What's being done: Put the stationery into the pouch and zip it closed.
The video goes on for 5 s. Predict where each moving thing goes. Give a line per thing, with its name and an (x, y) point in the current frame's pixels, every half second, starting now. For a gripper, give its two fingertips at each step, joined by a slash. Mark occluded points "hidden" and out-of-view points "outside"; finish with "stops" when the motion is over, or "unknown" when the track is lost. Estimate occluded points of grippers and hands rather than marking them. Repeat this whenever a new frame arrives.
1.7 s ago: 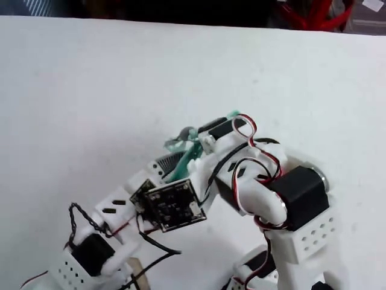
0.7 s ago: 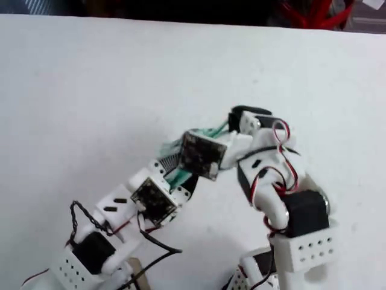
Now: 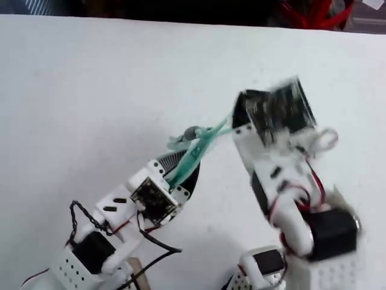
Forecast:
clear pouch with teal zipper: (188, 153) (188, 155) (189, 157) (188, 156) (183, 147) (166, 134) (133, 118) (125, 121) (137, 137) (146, 150) (147, 150)
left gripper: (192, 150)/(199, 155) (194, 151)/(200, 157) (194, 153)/(200, 159) (192, 151)/(199, 156) (186, 140)/(194, 144) (165, 125)/(173, 128) (133, 103)/(140, 106) (132, 106)/(138, 109) (152, 127)/(158, 131) (168, 145)/(174, 149) (170, 142)/(175, 147)
right gripper: (242, 107)/(247, 106) (223, 125)/(229, 123) (206, 138)/(212, 136) (201, 138)/(208, 136) (219, 124)/(224, 122) (231, 113)/(236, 112) (235, 119)/(239, 117) (216, 127)/(221, 125) (183, 132)/(188, 129) (158, 135)/(163, 132) (172, 128)/(176, 126)

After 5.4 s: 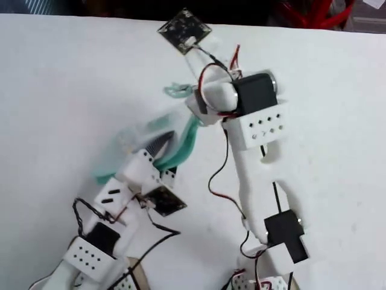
clear pouch with teal zipper: (150, 147) (162, 140) (166, 138) (168, 139) (167, 128) (168, 121) (179, 128) (190, 136) (197, 146) stops
yellow pen: (141, 155) hidden hidden hidden hidden hidden hidden hidden (176, 150) stops
pale blue pen: (146, 148) hidden hidden hidden hidden hidden hidden hidden (185, 145) stops
green and white glue stick: (151, 127) hidden hidden hidden hidden hidden hidden hidden (193, 127) stops
left gripper: (174, 131)/(178, 136) (170, 124)/(177, 129) (169, 126)/(176, 130) (171, 127)/(177, 131) (170, 119)/(176, 124) (172, 115)/(178, 120) (189, 123)/(194, 128) (206, 131)/(209, 135) (206, 143)/(207, 146) (104, 124)/(108, 125) (40, 124)/(46, 123)
right gripper: (198, 109)/(202, 107) (201, 95)/(204, 94) (209, 85)/(212, 83) (218, 87)/(221, 85) (245, 88)/(248, 87) (268, 93)/(272, 92) (277, 110)/(281, 110) (287, 127)/(291, 127) (293, 137)/(297, 138) (270, 127)/(275, 126) (275, 108)/(280, 109)

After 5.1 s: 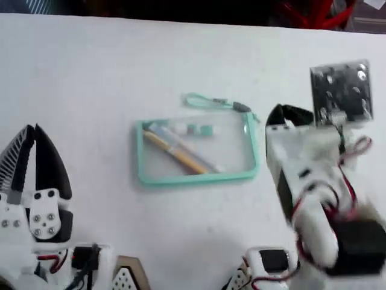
left gripper: (30, 125)/(36, 124) (21, 183)/(30, 183) (33, 196)/(50, 195) (66, 171)/(82, 170) (102, 155)/(109, 154) (108, 174)/(112, 174) (106, 196)/(110, 197) stops
right gripper: (278, 105)/(283, 105) outside (317, 271)/(326, 271) (291, 235)/(298, 235) (247, 175)/(252, 175) (239, 181)/(243, 180) (239, 199)/(244, 198) stops

